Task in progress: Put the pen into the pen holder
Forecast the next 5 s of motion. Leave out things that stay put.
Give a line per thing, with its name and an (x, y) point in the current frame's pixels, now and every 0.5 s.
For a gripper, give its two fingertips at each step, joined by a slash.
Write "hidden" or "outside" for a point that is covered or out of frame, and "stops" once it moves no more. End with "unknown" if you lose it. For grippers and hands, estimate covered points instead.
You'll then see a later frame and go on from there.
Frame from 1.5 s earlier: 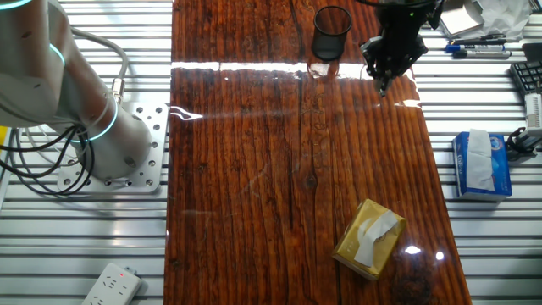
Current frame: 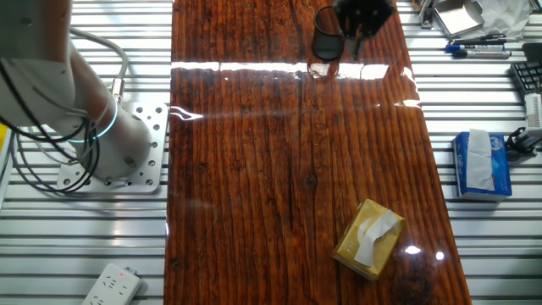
dark pen: (358, 44) (354, 40) (349, 36) stops

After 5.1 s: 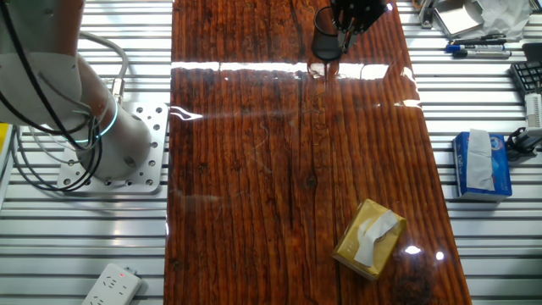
dark pen: (349, 36) (342, 31) (335, 26) (332, 24) (331, 24) (331, 24) (331, 26) (330, 32) (329, 36) hidden hidden
gripper: (344, 47)/(347, 48) (340, 40)/(343, 41) (331, 35)/(334, 36) (329, 33)/(332, 34) (328, 35)/(331, 36) (327, 37)/(330, 37) (326, 36)/(331, 37) (324, 36)/(332, 38) (324, 36)/(332, 38) (327, 41)/(332, 41) (330, 44)/(330, 44)

